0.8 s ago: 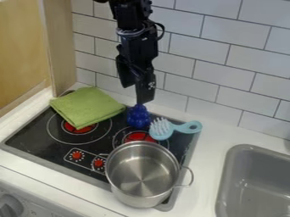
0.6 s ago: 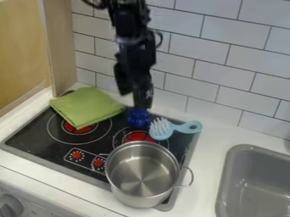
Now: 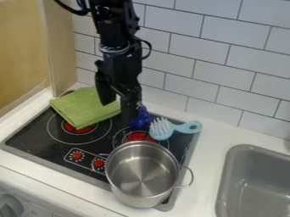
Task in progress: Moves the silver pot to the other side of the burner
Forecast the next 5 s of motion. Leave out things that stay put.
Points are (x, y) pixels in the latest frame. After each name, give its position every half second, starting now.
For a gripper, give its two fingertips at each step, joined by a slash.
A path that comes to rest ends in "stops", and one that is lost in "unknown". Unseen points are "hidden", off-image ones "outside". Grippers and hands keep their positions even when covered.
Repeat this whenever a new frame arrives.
silver pot: (143, 174) (143, 174) (143, 174) (143, 174) (143, 181) (141, 183) (124, 153) (94, 125) (57, 112) (39, 120) (39, 126)
black robot gripper: (108, 104)/(128, 123) (109, 117)/(131, 137) (111, 135)/(130, 155) (114, 153)/(129, 172) (121, 164)/(128, 173) (123, 164)/(127, 168) (106, 135)/(109, 139) (74, 111)/(77, 115) (36, 102)/(39, 106) (18, 110)/(22, 114) (17, 118)/(21, 121)

